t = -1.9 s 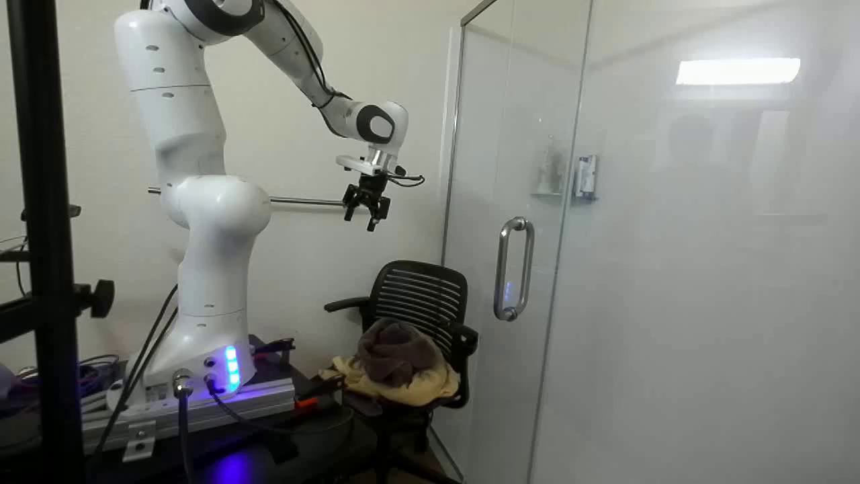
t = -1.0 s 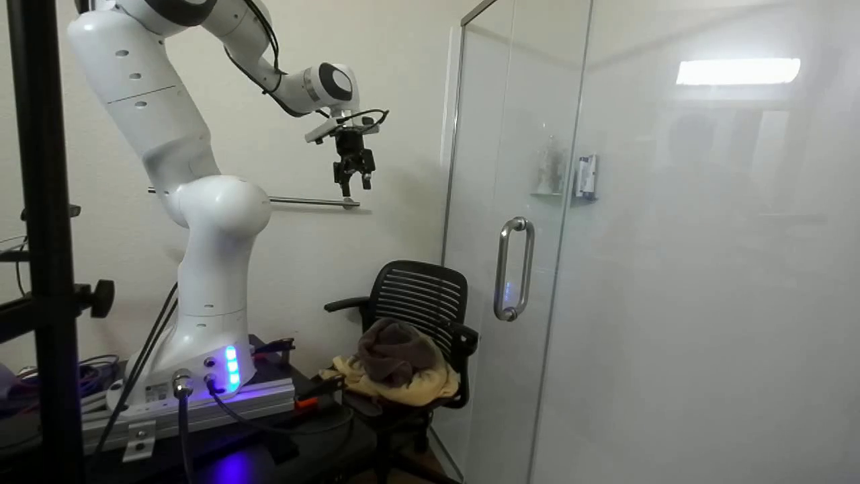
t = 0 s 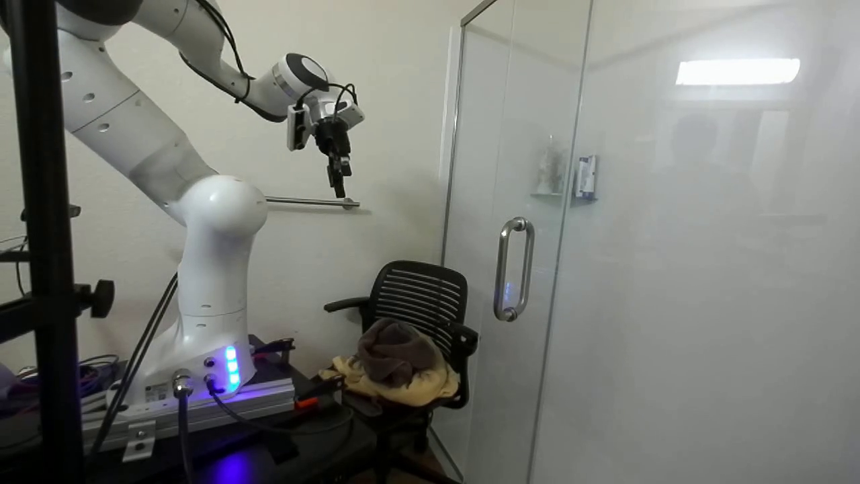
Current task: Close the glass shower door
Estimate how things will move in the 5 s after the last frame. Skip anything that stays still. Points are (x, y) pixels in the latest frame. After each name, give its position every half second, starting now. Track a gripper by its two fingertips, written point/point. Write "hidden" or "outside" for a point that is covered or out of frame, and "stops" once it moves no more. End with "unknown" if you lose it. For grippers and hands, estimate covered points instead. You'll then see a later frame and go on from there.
gripper: (349, 176)/(342, 196) (336, 147)/(346, 170) (330, 143)/(343, 163) (363, 107)/(378, 118) (367, 105)/(382, 118) (367, 105)/(382, 118) (380, 124)/(383, 125) (426, 119)/(412, 119) (467, 105)/(453, 106) (475, 113)/(456, 117) (493, 107)/(467, 119)

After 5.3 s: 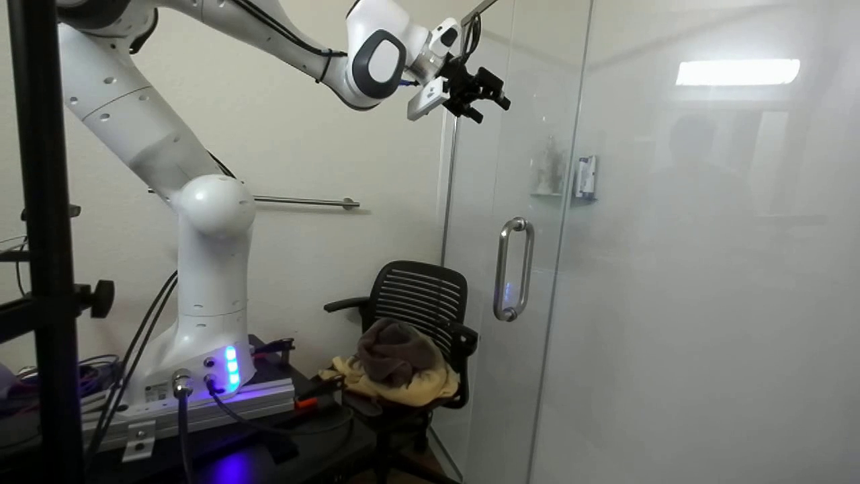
gripper: (507, 105)/(482, 119) (530, 136)/(507, 144) (503, 147)/(482, 147) (513, 133)/(494, 130) (512, 125)/(492, 127) (491, 111)/(474, 119) (480, 107)/(464, 117) (475, 73)/(458, 88) (477, 52)/(461, 67) (481, 5)/(464, 26) outside/(468, 12)

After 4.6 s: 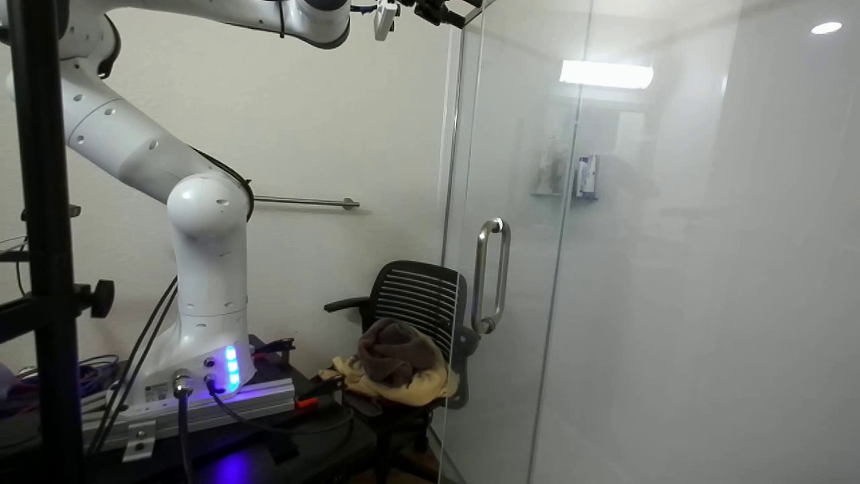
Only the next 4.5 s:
glass shower door with metal handle: (661, 245) (661, 245) (666, 244) (671, 243) (676, 242) (679, 242) (681, 242) (689, 242) (701, 242) (711, 242)
gripper: outside/(465, 22) outside/(471, 11) (493, 8)/(475, 25) (494, 44)/(475, 49) (519, 56)/(501, 57) (542, 63)/(525, 63) (539, 75)/(522, 74) (540, 100)/(523, 97) (555, 102)/(538, 100) (560, 103)/(544, 102)

